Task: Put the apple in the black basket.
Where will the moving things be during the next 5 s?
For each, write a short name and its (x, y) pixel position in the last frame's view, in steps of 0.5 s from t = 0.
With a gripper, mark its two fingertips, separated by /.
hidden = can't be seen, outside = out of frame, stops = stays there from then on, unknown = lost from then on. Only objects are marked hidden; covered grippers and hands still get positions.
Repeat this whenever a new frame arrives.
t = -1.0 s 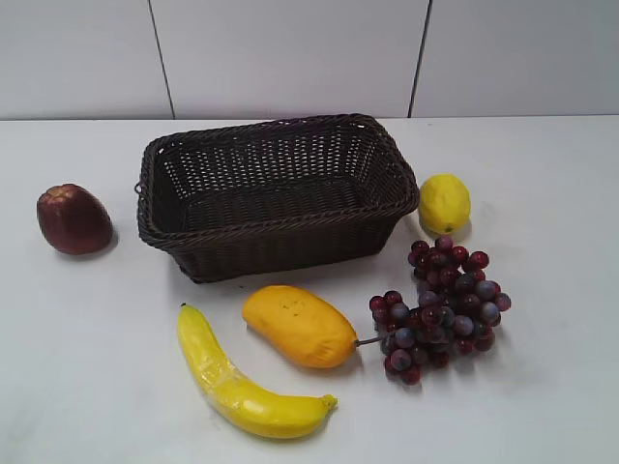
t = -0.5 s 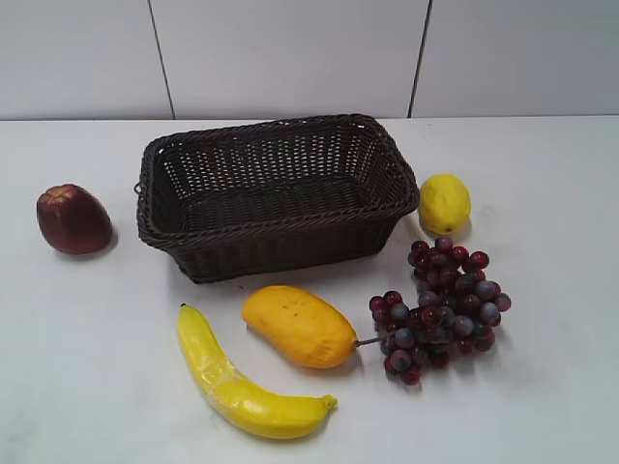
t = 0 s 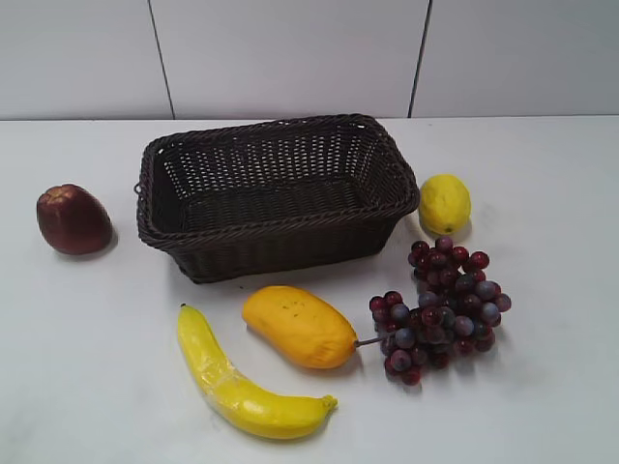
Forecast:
dark red apple: (74, 219) (74, 219) (74, 219) (73, 219) (71, 219) (84, 202) (122, 153) (160, 104) (208, 95) (263, 162) (269, 185)
robot's left gripper: outside outside outside outside/(28, 142) (26, 185)/(80, 191) (45, 211)/(94, 217) (35, 195)/(86, 201) (53, 61)/(106, 73) (208, 81)/(254, 100) (249, 159)/(290, 174) (254, 176)/(298, 191)

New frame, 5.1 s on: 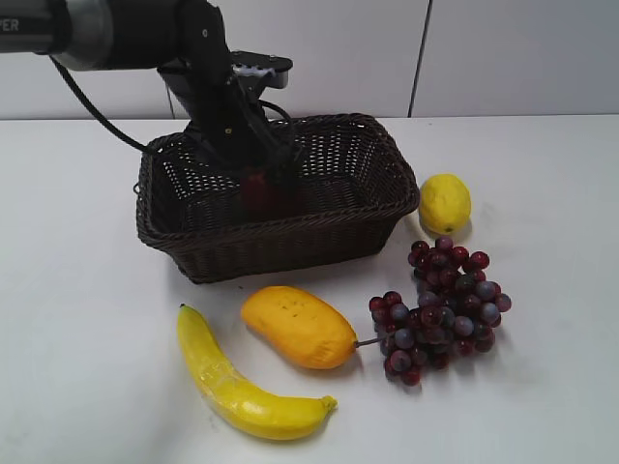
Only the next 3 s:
robot's left gripper: (254, 179)/(300, 193) (214, 101)/(265, 112) (28, 121)/(79, 124) outside outside outside outside

